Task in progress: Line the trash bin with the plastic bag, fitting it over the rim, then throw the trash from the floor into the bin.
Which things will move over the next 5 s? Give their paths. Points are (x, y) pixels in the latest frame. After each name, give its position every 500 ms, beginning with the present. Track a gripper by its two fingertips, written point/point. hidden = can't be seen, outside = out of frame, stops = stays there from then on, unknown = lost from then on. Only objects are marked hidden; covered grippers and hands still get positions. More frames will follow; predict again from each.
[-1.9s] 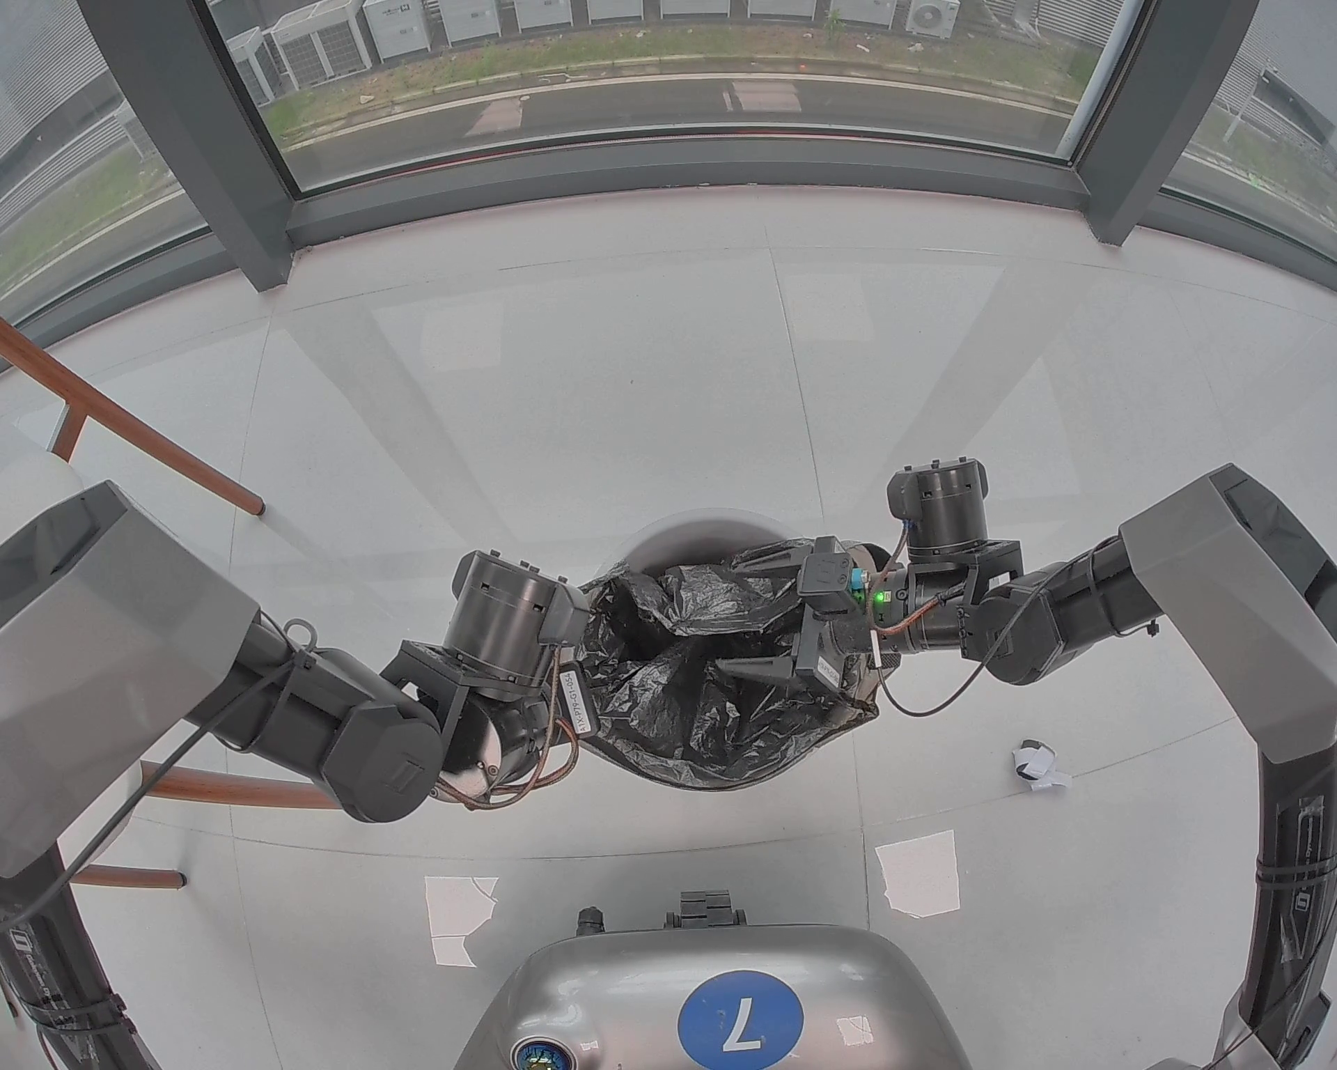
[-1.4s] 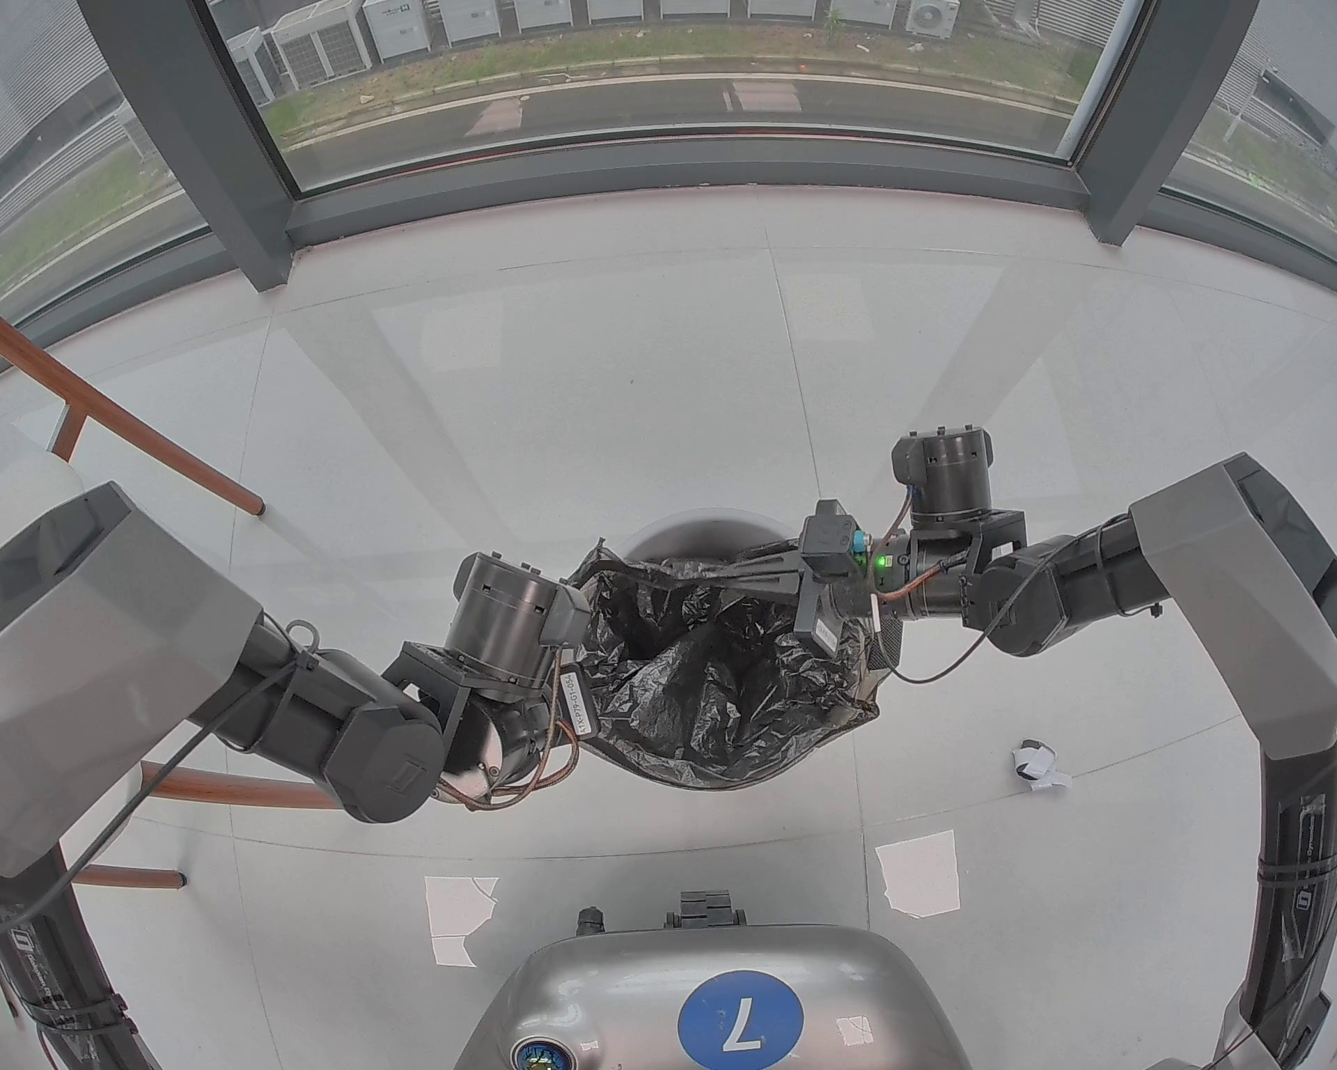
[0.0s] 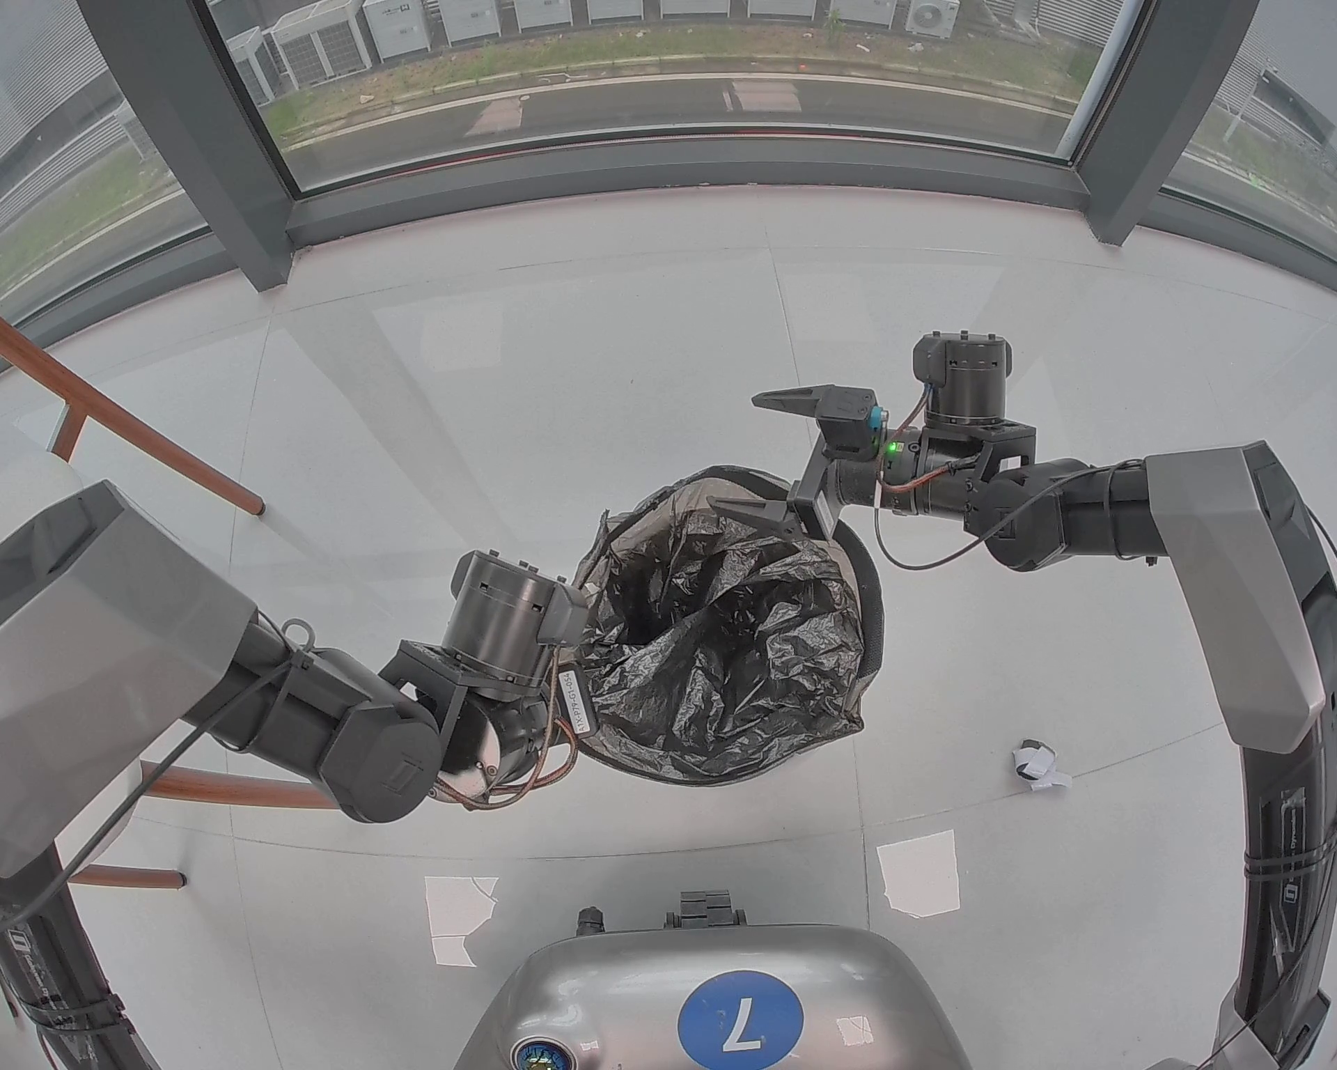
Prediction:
robot's left gripper: (539, 705)/(544, 703) (540, 705)/(546, 703) (541, 704)/(547, 703) (496, 691)/(608, 657) (500, 708)/(618, 678) (471, 719)/(594, 690) (464, 691)/(587, 656) (455, 679)/(579, 642) (448, 675)/(571, 636) stops
robot's right gripper: (709, 494)/(754, 402) (795, 468)/(848, 408) (887, 494)/(948, 448) (912, 555)/(976, 509) (863, 648)/(942, 605) (821, 721)/(906, 667) (760, 707)/(856, 649) (702, 761)/(799, 691) (741, 846)/(795, 727) (694, 819)/(807, 773) (665, 791)/(791, 860)

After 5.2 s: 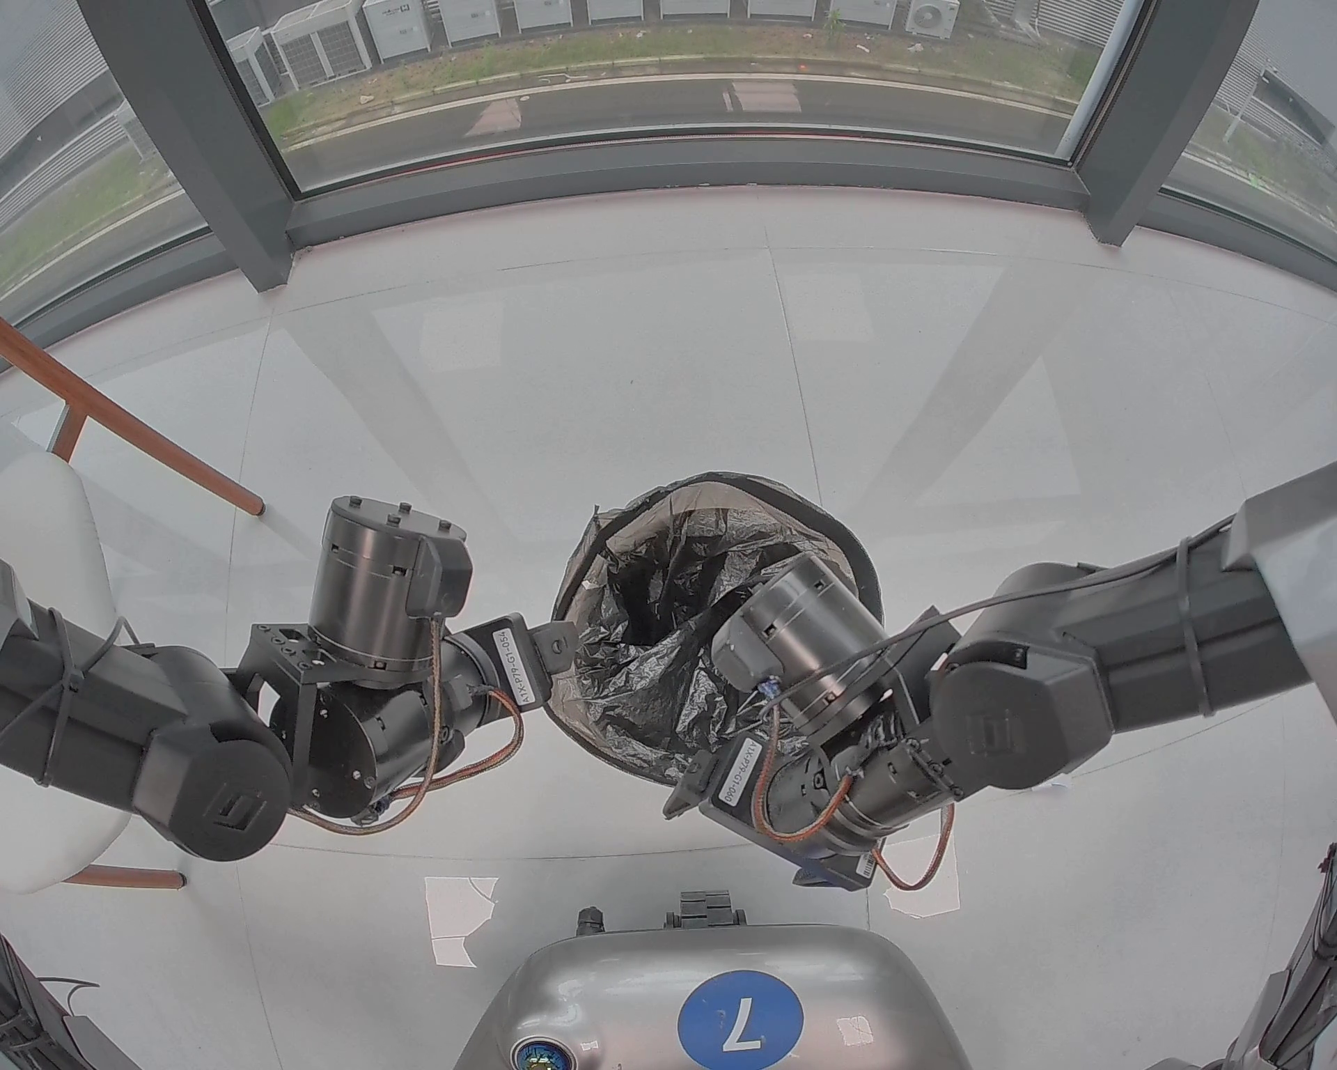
black plastic bag: (714, 631) (714, 631) (714, 631) (716, 645) (728, 675) stops
robot's left gripper: (446, 677)/(568, 637) (448, 675)/(569, 635) (448, 676)/(569, 636) (437, 678)/(556, 637) (436, 677)/(554, 637) (434, 684)/(553, 645) (437, 681)/(559, 653) (497, 601)/(617, 554) (576, 604)/(689, 544) (613, 632)/(723, 573) (619, 648)/(726, 595)
robot's right gripper: (672, 808)/(794, 874) (682, 771)/(789, 839) (699, 736)/(783, 792) (740, 789)/(745, 792) (745, 857)/(750, 860) (739, 848)/(745, 850) (696, 754)/(812, 807) (769, 533)/(877, 603) (765, 505)/(869, 576) (778, 526)/(877, 591) (783, 517)/(879, 584)

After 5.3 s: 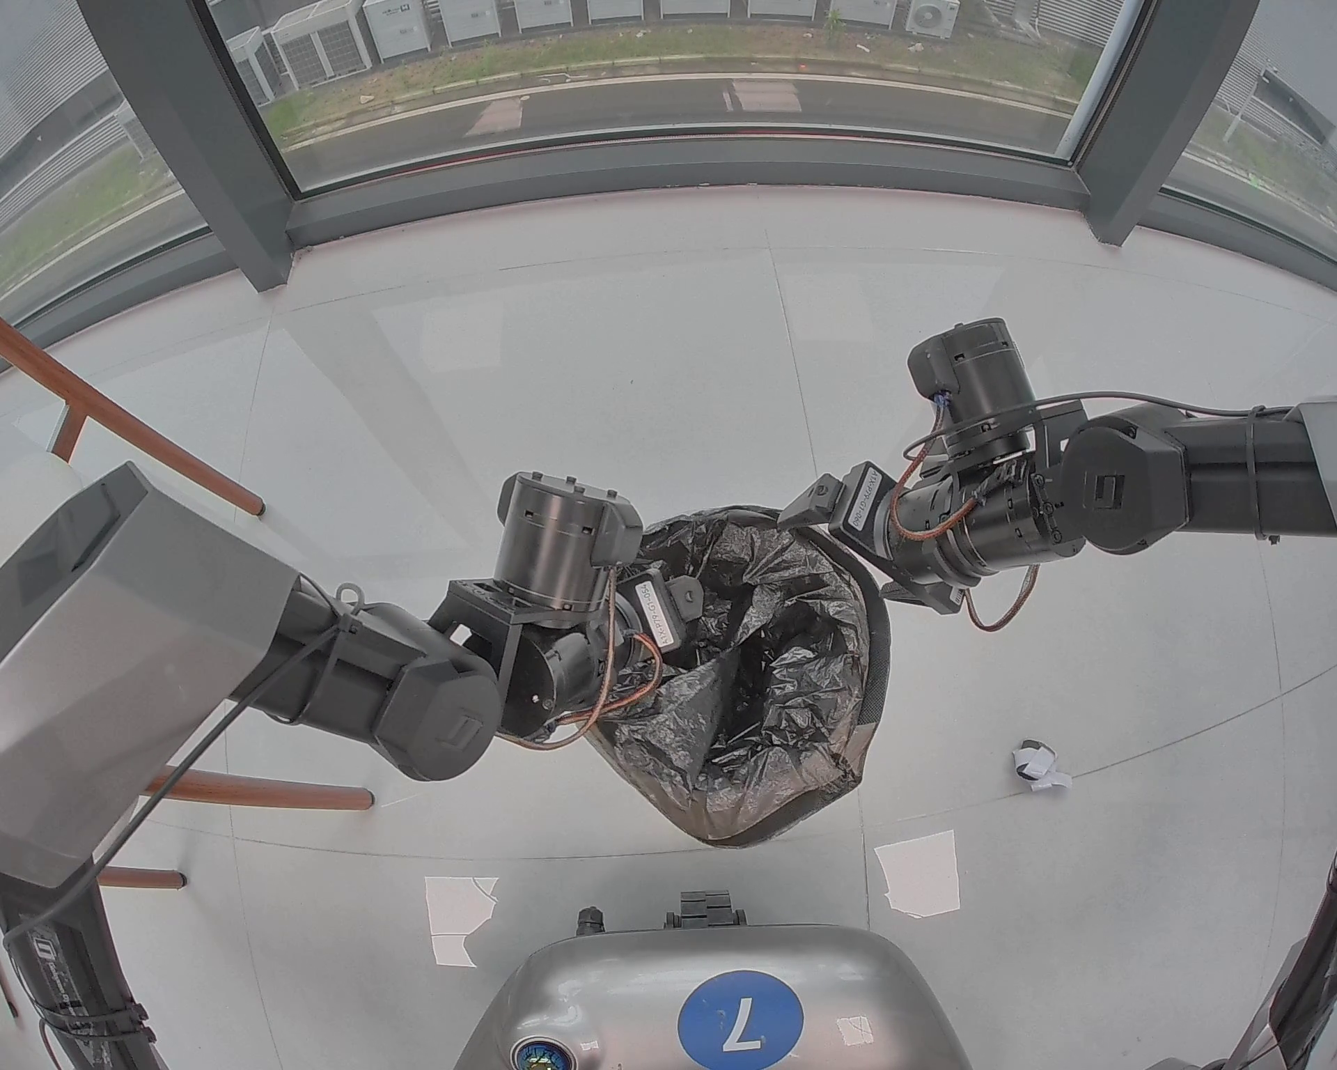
robot's left gripper: (587, 638)/(696, 595) (568, 635)/(674, 591) (578, 607)/(684, 559) (581, 586)/(686, 535) (582, 580)/(687, 529) stops
robot's right gripper: (784, 519)/(880, 586) (785, 540)/(882, 604) (764, 538)/(862, 588) (758, 485)/(849, 538) (758, 465)/(848, 518) (744, 452)/(834, 516) (733, 430)/(815, 504) (736, 468)/(823, 537) (735, 451)/(833, 528) (714, 541)/(809, 606) (729, 549)/(822, 613)

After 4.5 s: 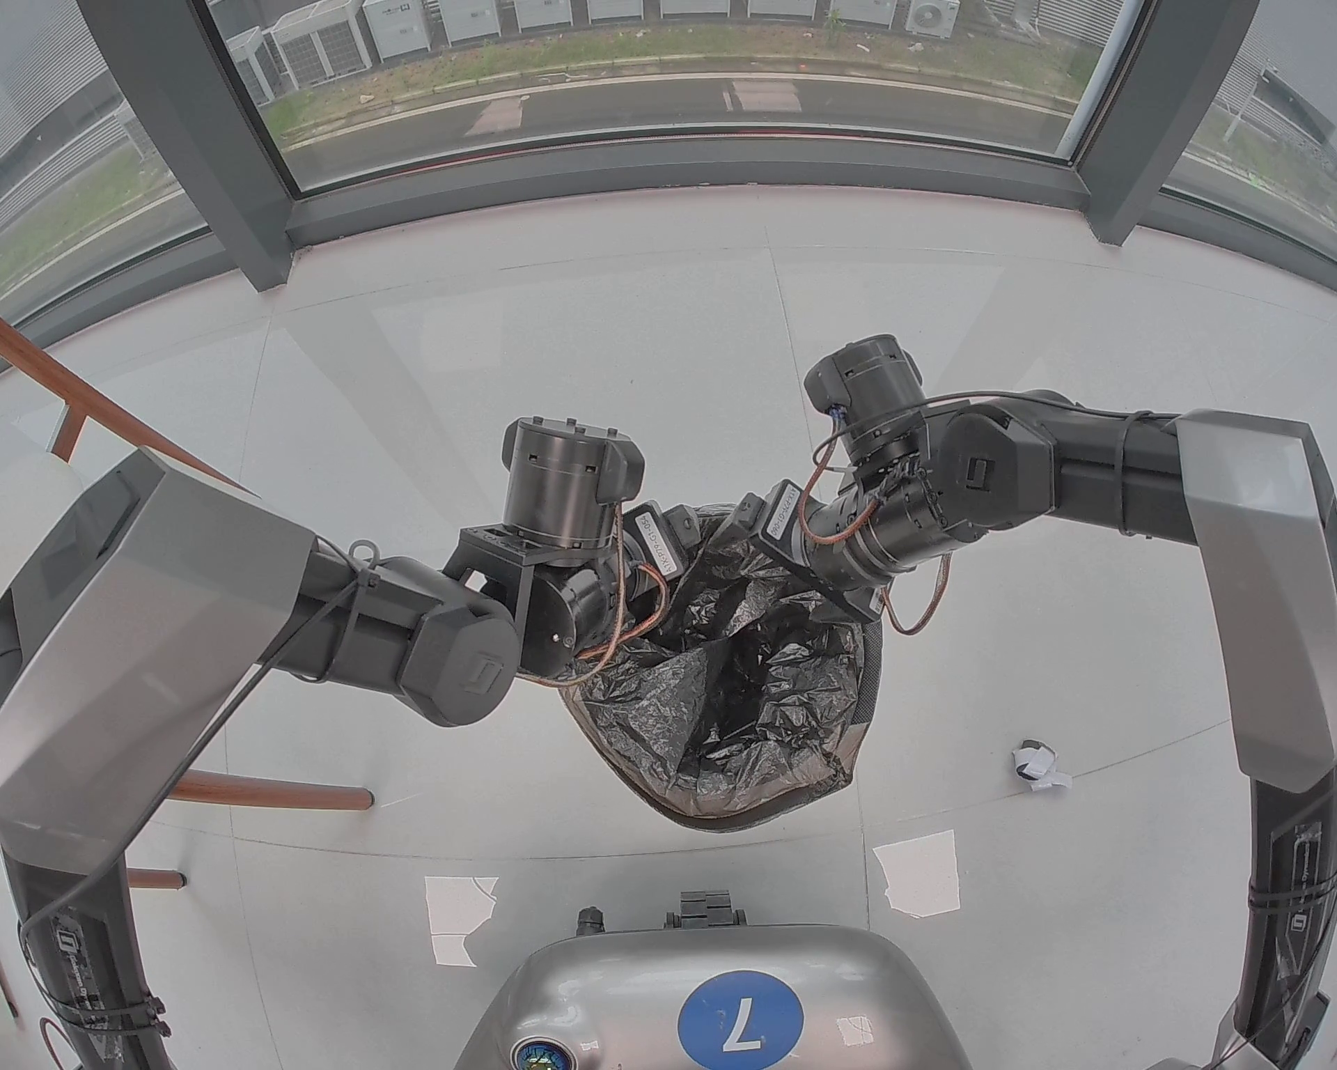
robot's right gripper: (714, 541)/(809, 606) (729, 549)/(822, 613) (802, 646)/(917, 709) (798, 619)/(904, 671) (705, 448)/(797, 503) (711, 473)/(801, 496) (702, 522)/(791, 541) (710, 515)/(795, 535) (719, 500)/(802, 522) (728, 492)/(810, 515) (736, 497)/(816, 520)

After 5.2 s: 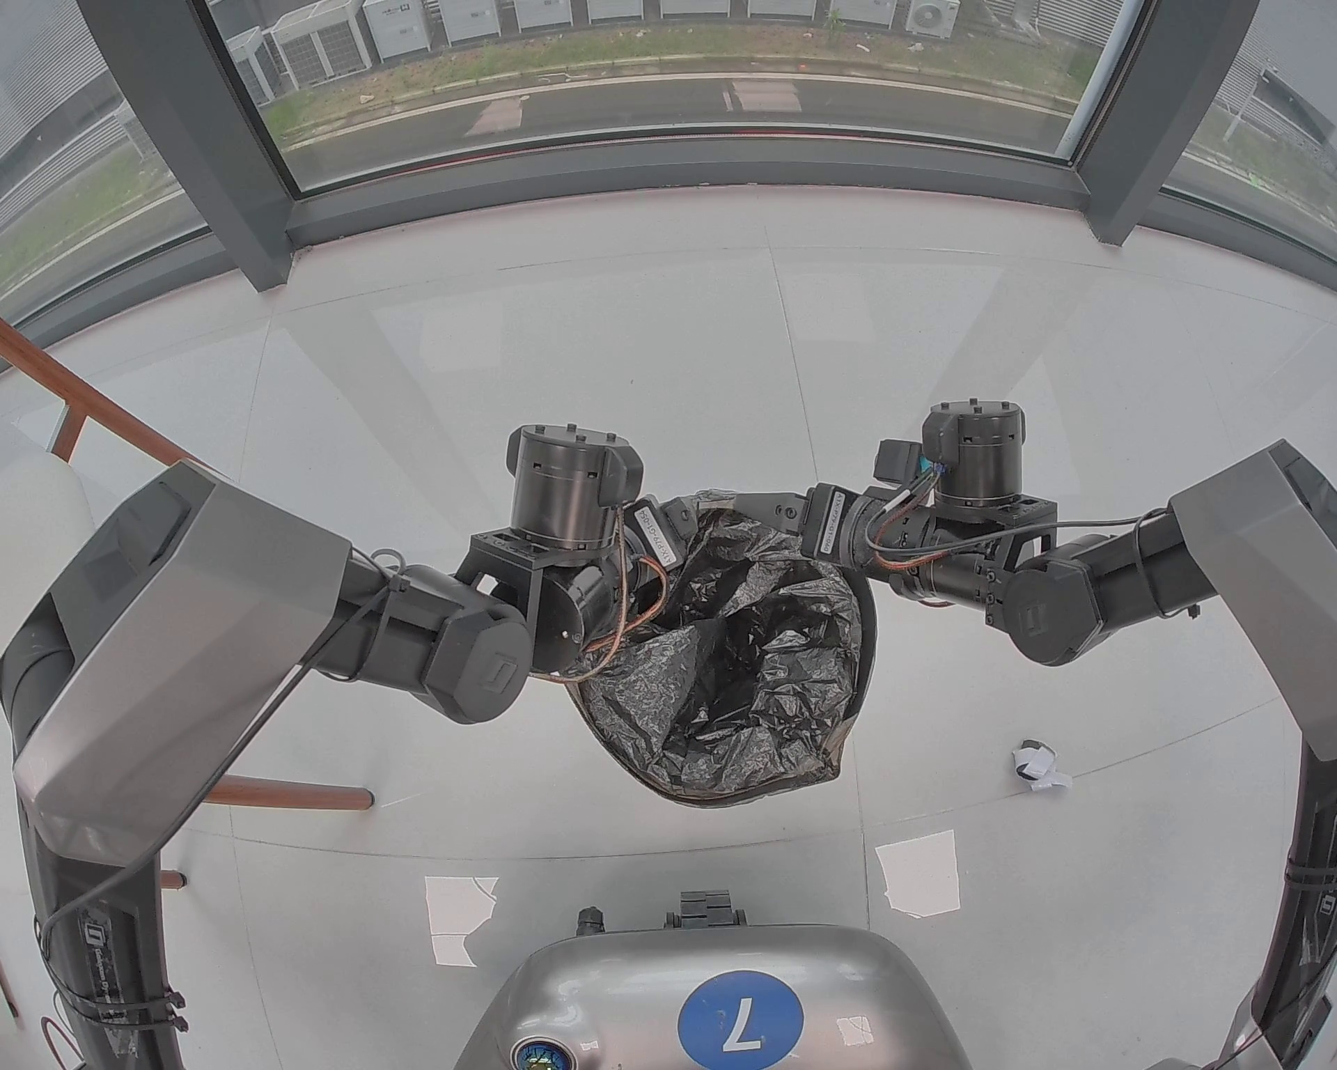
black plastic bag: (719, 646) (717, 644) (716, 644) (714, 644) (714, 644) (714, 644) (714, 644) (706, 645) (673, 648) (623, 654) (583, 640)
robot's left gripper: (585, 564)/(682, 510) (587, 558)/(683, 504) (586, 563)/(682, 510) (574, 517)/(673, 454) (528, 566)/(633, 503) (417, 618)/(525, 549) (382, 644)/(470, 571) (386, 667)/(476, 611) (412, 676)/(497, 627) (378, 657)/(469, 600) (372, 621)/(457, 550)
robot's right gripper: (736, 497)/(816, 522) (735, 497)/(815, 522) (735, 500)/(815, 524) (748, 460)/(827, 494) (804, 459)/(885, 500) (964, 556)/(1052, 596) (1045, 638)/(1126, 672) (1096, 693)/(1175, 715) (1089, 703)/(1168, 724) (1082, 709)/(1162, 728) (1078, 717)/(1158, 735)

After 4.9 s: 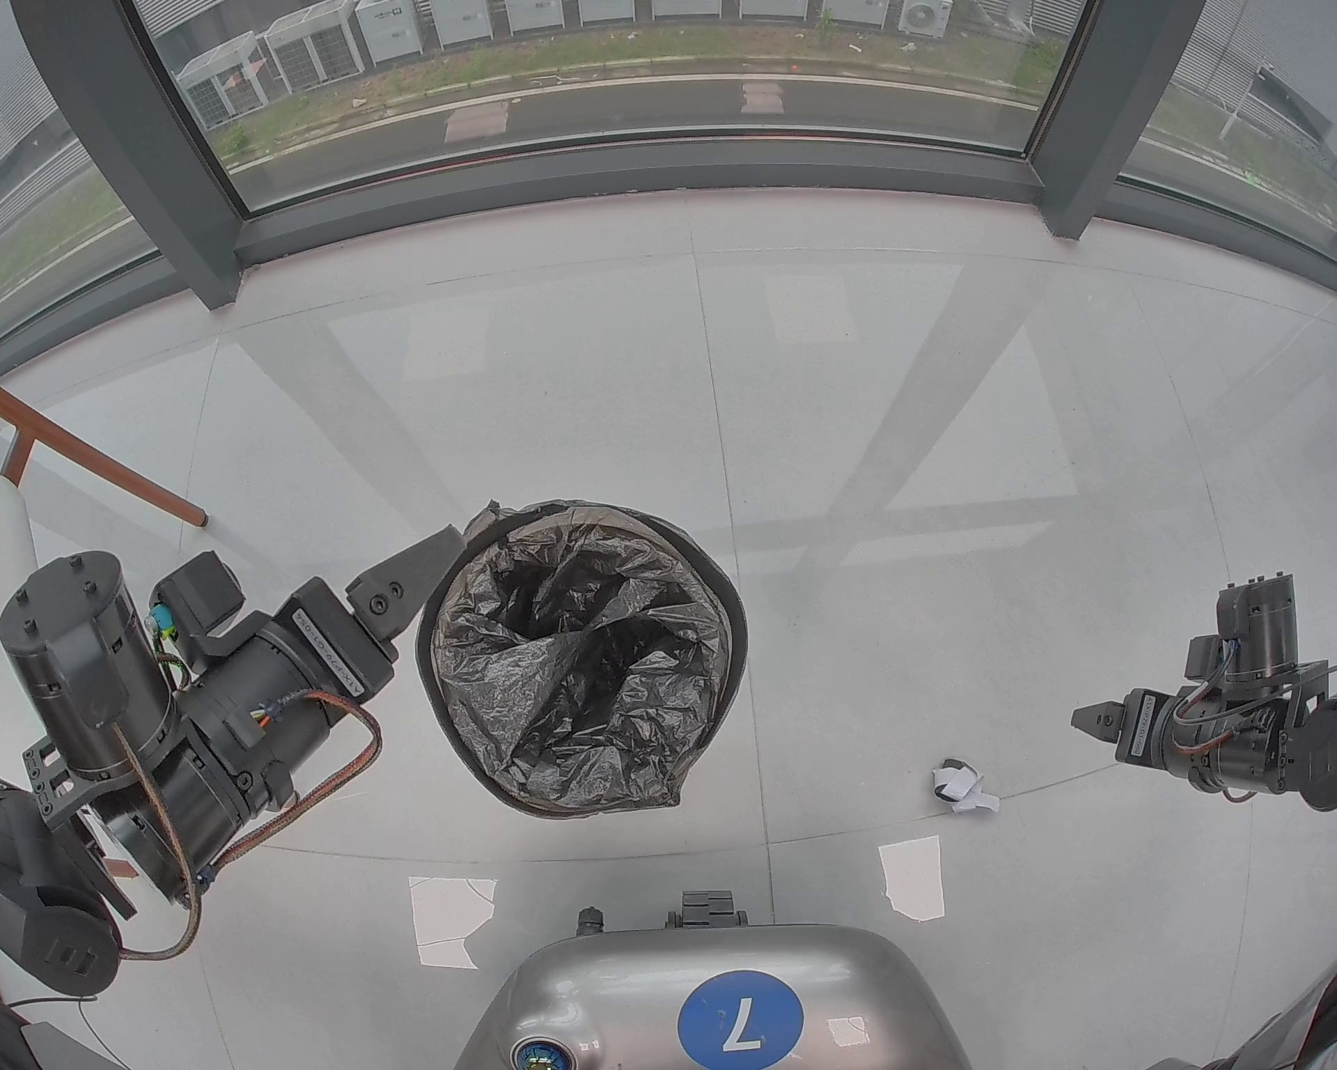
black plastic bag: (583, 658) (584, 567) (585, 493) (585, 485) (585, 485) (583, 478) (581, 471) (580, 464) (575, 444) (569, 416) (566, 410)
robot's left gripper: (372, 615)/(457, 543) (377, 650)/(467, 590) (410, 615)/(499, 554) (393, 712)/(505, 682) (383, 705)/(498, 678) (380, 758)/(496, 743) (382, 745)/(498, 719) (359, 757)/(474, 727) (358, 756)/(474, 725) (353, 753)/(468, 722) (351, 743)/(464, 709)
robot's right gripper: (1079, 716)/(1159, 734) (1077, 724)/(1157, 742) (1067, 667)/(1146, 688) (1052, 673)/(1131, 690) (1043, 685)/(1117, 694) (1030, 689)/(1103, 701) (995, 694)/(1065, 704) (982, 701)/(1052, 710) (966, 669)/(1036, 680) (952, 600)/(1022, 612) (950, 572)/(1020, 583)

